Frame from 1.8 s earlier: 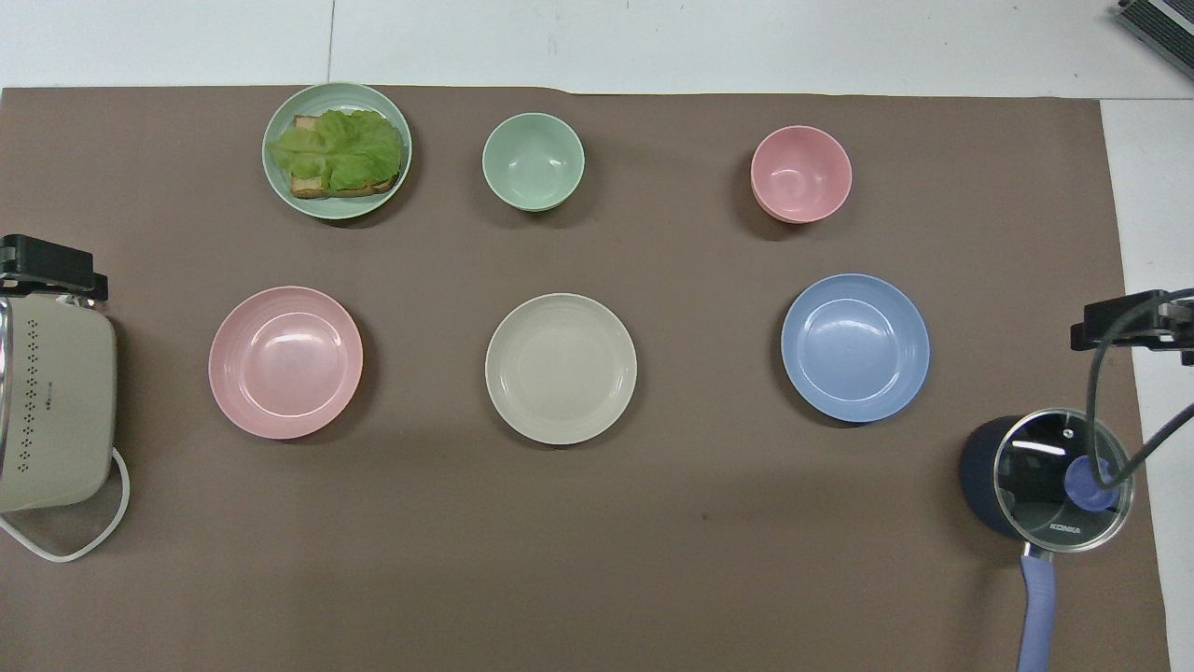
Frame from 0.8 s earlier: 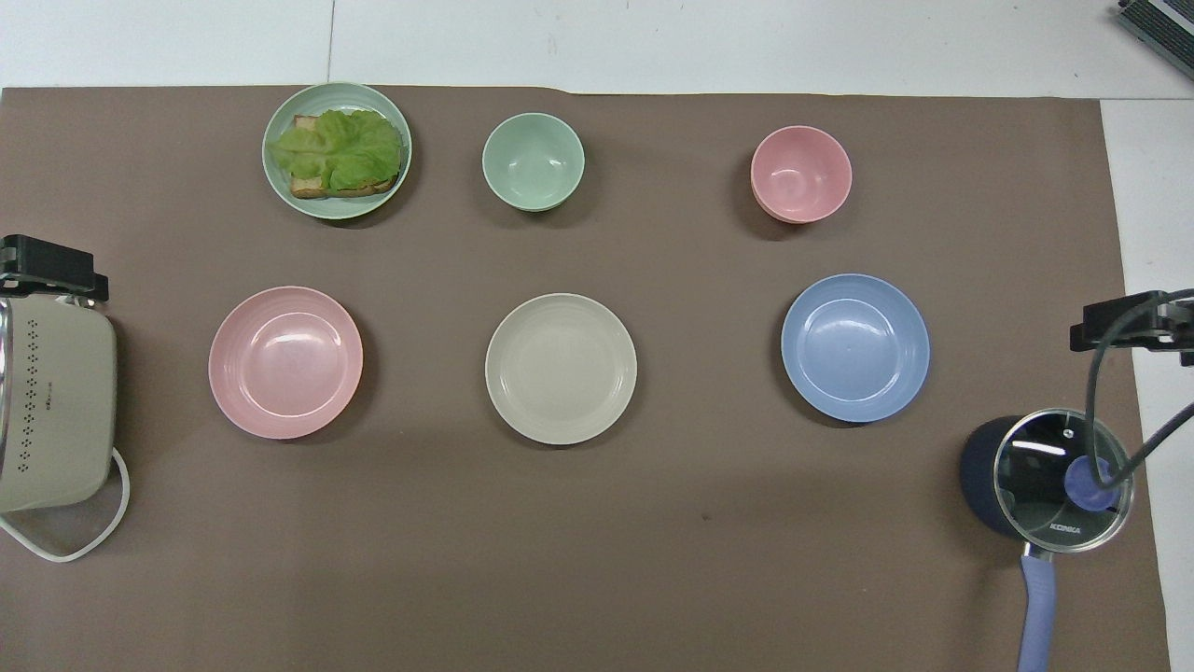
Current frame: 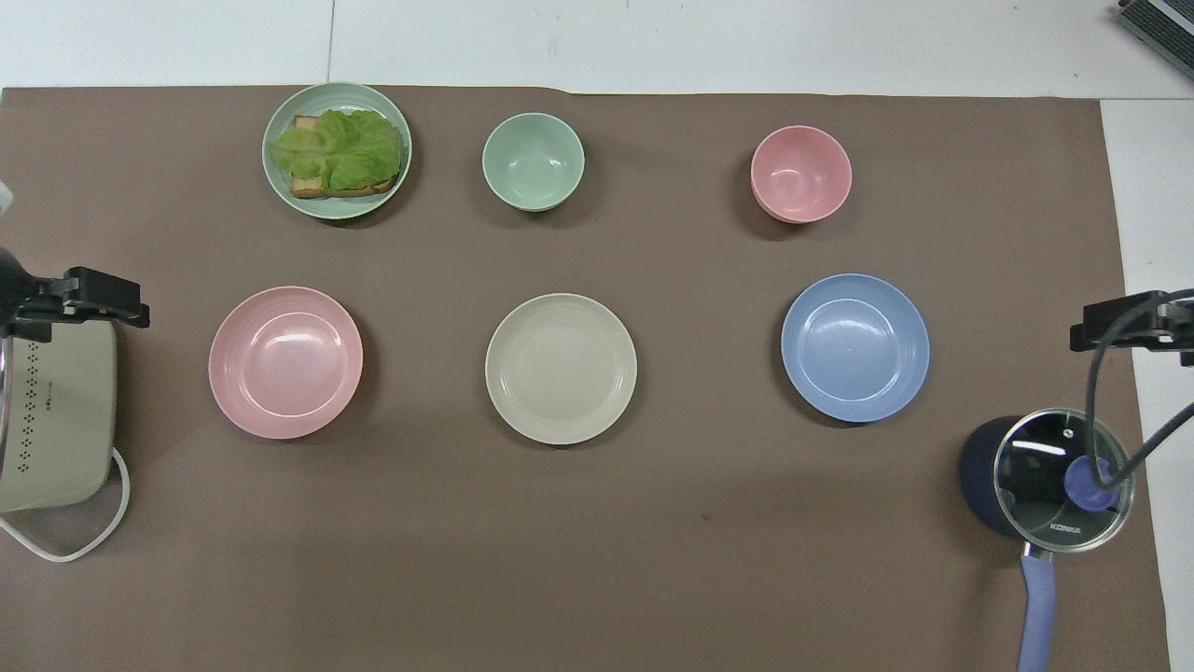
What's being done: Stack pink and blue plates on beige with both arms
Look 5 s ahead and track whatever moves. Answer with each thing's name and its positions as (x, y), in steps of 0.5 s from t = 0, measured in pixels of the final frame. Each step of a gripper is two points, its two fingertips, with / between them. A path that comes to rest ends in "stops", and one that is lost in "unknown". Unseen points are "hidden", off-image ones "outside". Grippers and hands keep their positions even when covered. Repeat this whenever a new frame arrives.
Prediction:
pink plate: (285, 362) (285, 362) (285, 362) (285, 362) (285, 360) (284, 359) (289, 364) (317, 355) (429, 360) (506, 362) (547, 365)
robot's left gripper: (138, 316)/(46, 330) (183, 338)/(102, 353) (215, 348)/(144, 364) (229, 355)/(163, 370) (227, 364)/(191, 372) (212, 369)/(208, 370) (204, 373)/(200, 373) (226, 361)/(222, 361) (345, 368)/(341, 368) (435, 377)/(431, 378) (478, 374)/(475, 374)

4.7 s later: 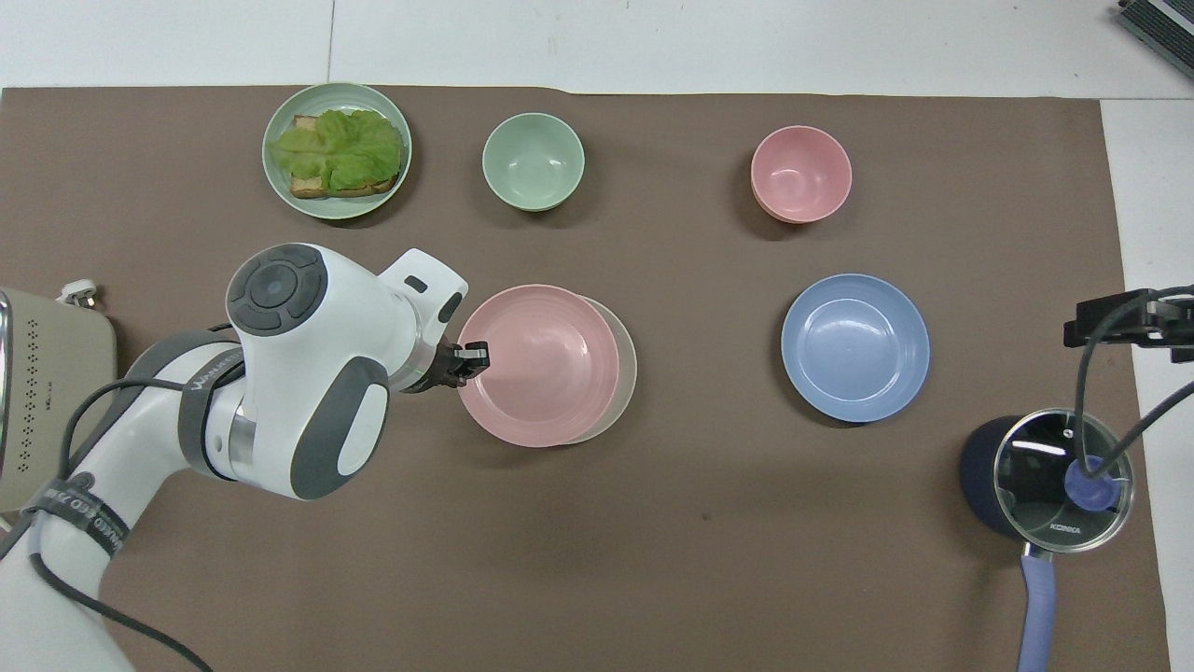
blue plate: (854, 347) (854, 347) (854, 347) (854, 347) (854, 347) (854, 347) (854, 347) (854, 347) (856, 338) (849, 324) (796, 335)
robot's left gripper: (460, 374)/(456, 375) (480, 372)/(477, 373) (493, 366)/(463, 372) (485, 351)/(419, 367) (351, 319)/(280, 331) (254, 319)/(177, 331) (203, 314)/(116, 324) (149, 311)/(49, 322) (131, 317)/(27, 328) stops
robot's right gripper: (1173, 349)/(1073, 335) (1162, 343)/(1061, 330) (1164, 343)/(1062, 330) (1163, 337)/(1062, 325) (1061, 330)/(977, 322) (980, 324)/(910, 321) (958, 330)/(894, 329) (954, 333)/(899, 332) (925, 332)/(915, 332) (926, 314)/(922, 314) (882, 315)/(879, 316)

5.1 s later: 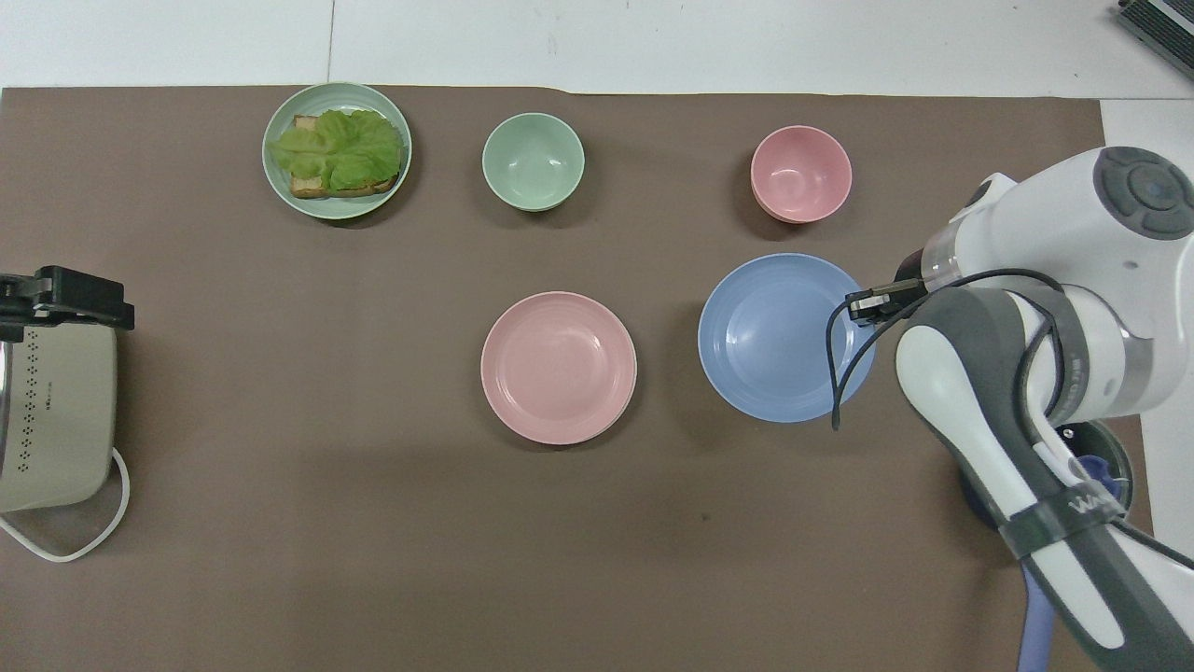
blue plate: (785, 338) (666, 340) (589, 348) (574, 369) (571, 377) (569, 377) (562, 375) stops
robot's right gripper: (865, 317)/(861, 318) (746, 326)/(742, 326) (665, 339)/(662, 339) (651, 357)/(647, 357) (645, 365)/(642, 365) (644, 366)/(640, 366) (642, 369)/(629, 370) (673, 343)/(611, 345) (814, 282)/(742, 280) (891, 269)/(810, 259) (1000, 302)/(902, 276)

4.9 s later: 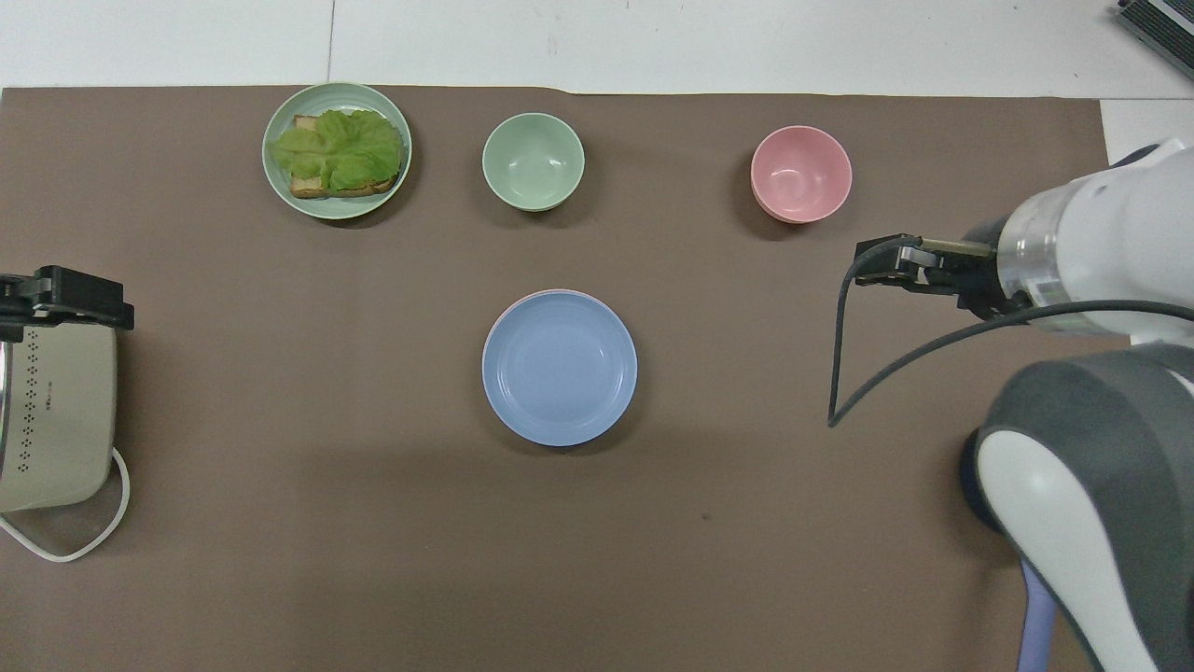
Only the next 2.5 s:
robot's right gripper: (965, 297)/(871, 276) (1110, 312)/(1009, 275) outside/(1102, 311) outside/(1104, 328) outside/(1094, 328) (1190, 346)/(1085, 329)

